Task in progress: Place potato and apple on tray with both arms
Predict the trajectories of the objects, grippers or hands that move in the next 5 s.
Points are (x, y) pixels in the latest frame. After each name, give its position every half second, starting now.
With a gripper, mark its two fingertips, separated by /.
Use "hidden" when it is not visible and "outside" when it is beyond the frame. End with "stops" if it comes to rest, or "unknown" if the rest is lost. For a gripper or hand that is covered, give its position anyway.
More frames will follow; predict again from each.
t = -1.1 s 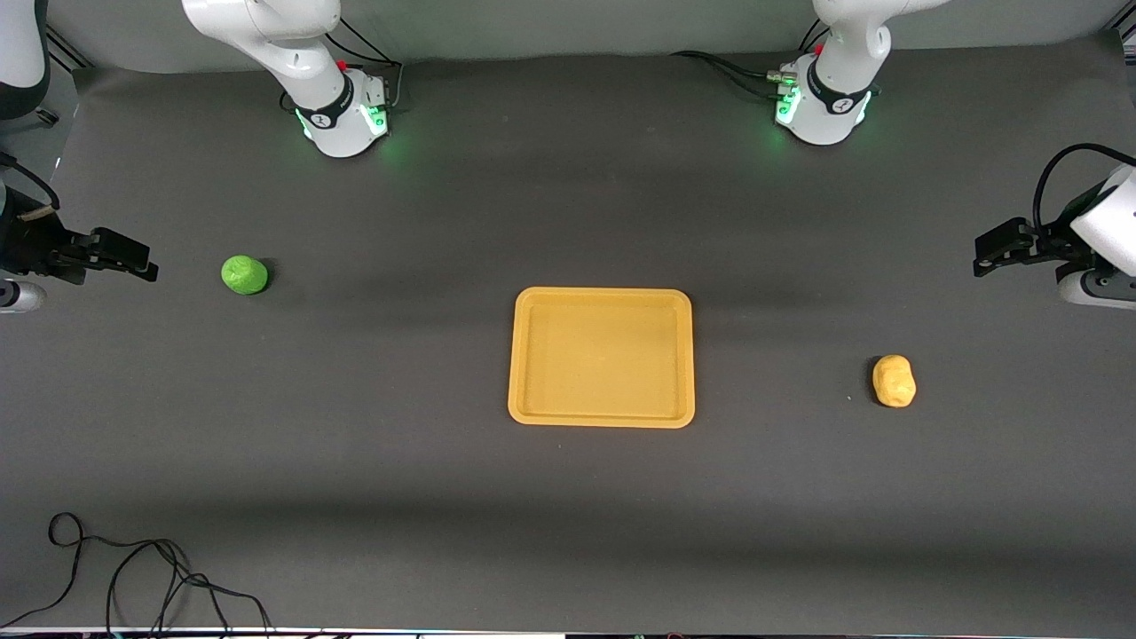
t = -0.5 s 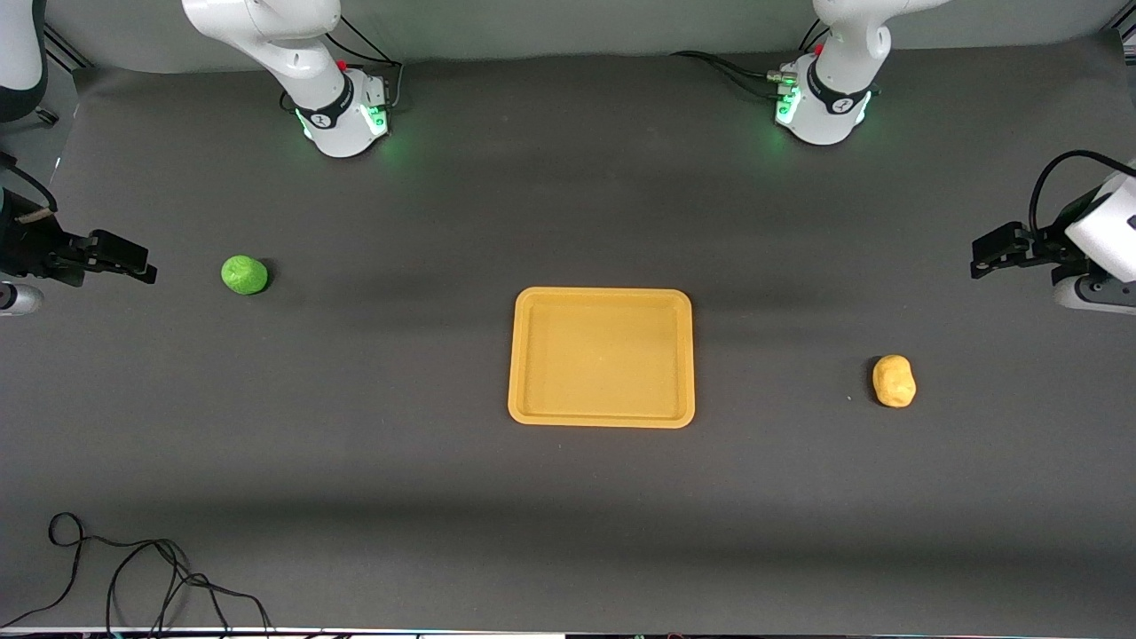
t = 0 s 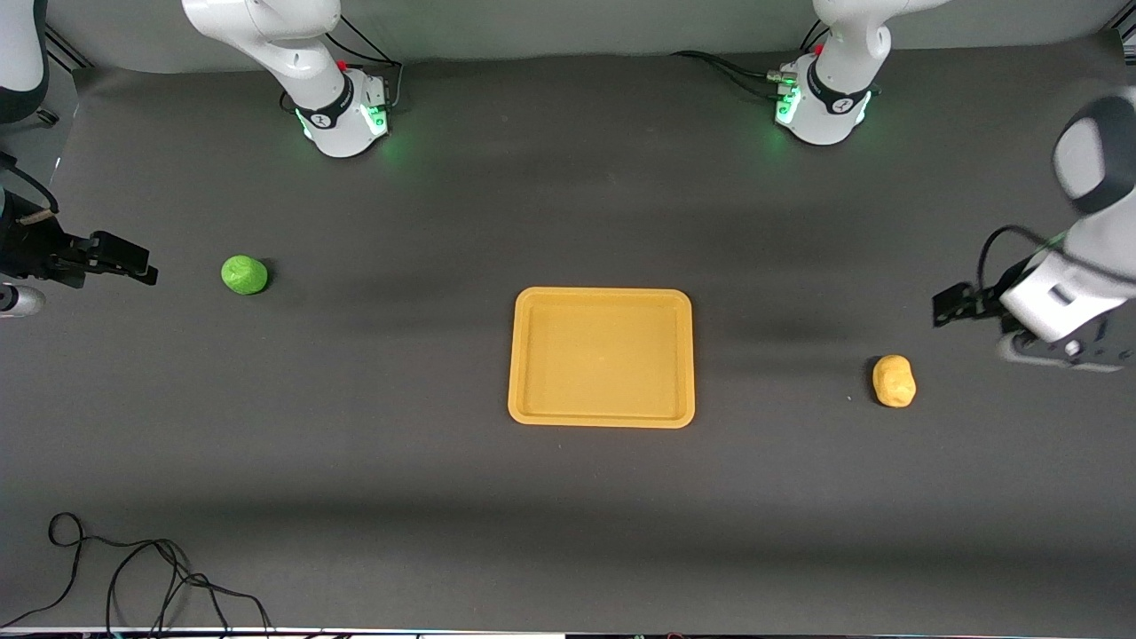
yellow potato: (895, 380) (895, 380) (895, 380) (891, 380) (714, 367) (666, 364) stops
robot's left gripper: (940, 319)/(1002, 325) (910, 366)/(961, 371) (875, 375)/(910, 379) (875, 375)/(905, 376) (698, 362)/(728, 358) (653, 355)/(680, 352) (647, 354)/(677, 351) (644, 358)/(690, 354) (744, 367)/(803, 361) (887, 321)/(958, 321) (925, 297)/(997, 299)
robot's right gripper: (86, 281)/(153, 278) (85, 282)/(151, 279) (85, 284)/(151, 281) (85, 285)/(151, 283) (84, 288)/(150, 285) (50, 283)/(115, 278) (57, 194)/(117, 188) (93, 185)/(145, 179) (150, 232)/(196, 229) (186, 265)/(230, 262) (204, 275)/(247, 271)

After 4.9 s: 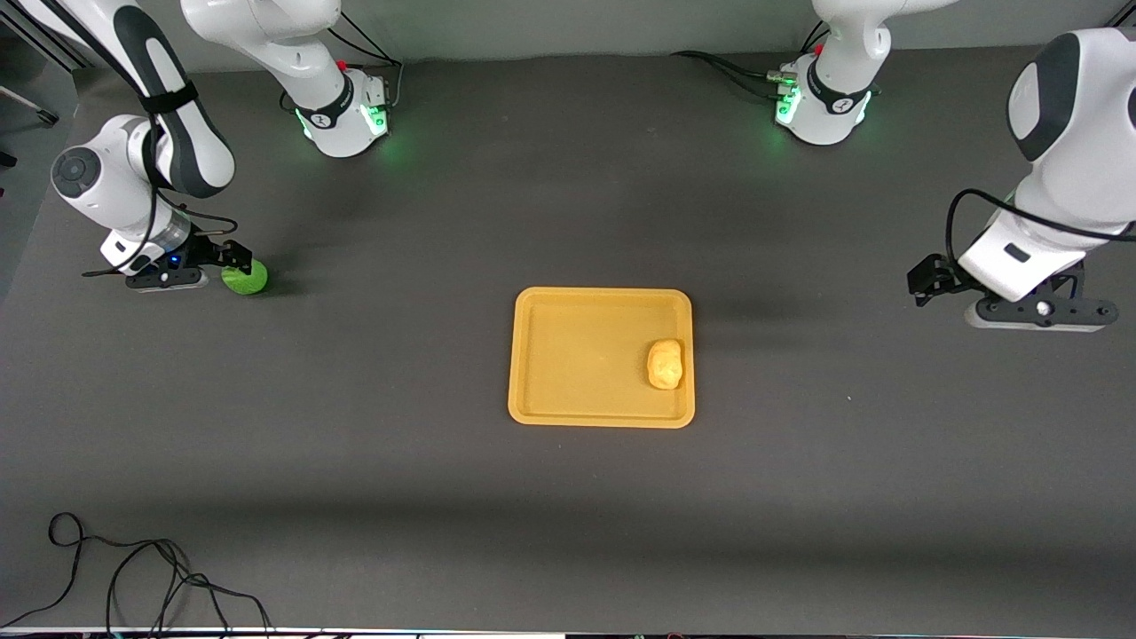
green apple: (245, 273) (239, 273) (178, 285) (127, 301) (236, 337) (388, 363) (470, 365) (552, 366) (594, 367) stops
robot's left gripper: (922, 300)/(993, 301) (922, 295)/(993, 297) (924, 299)/(994, 301) (934, 302)/(1003, 301) (949, 302)/(1018, 300) (951, 302)/(1020, 299) (971, 279)/(1042, 280) (970, 281)/(1044, 284) (956, 277)/(1030, 282) stops
robot's right gripper: (202, 275)/(246, 271) (213, 273)/(254, 270) (198, 286)/(230, 282) (70, 293)/(116, 285) (185, 345)/(233, 337) (438, 344)/(483, 348) (567, 333)/(606, 340) (578, 357)/(613, 363) (574, 362)/(608, 368) (569, 356)/(617, 365) (485, 294)/(547, 307)

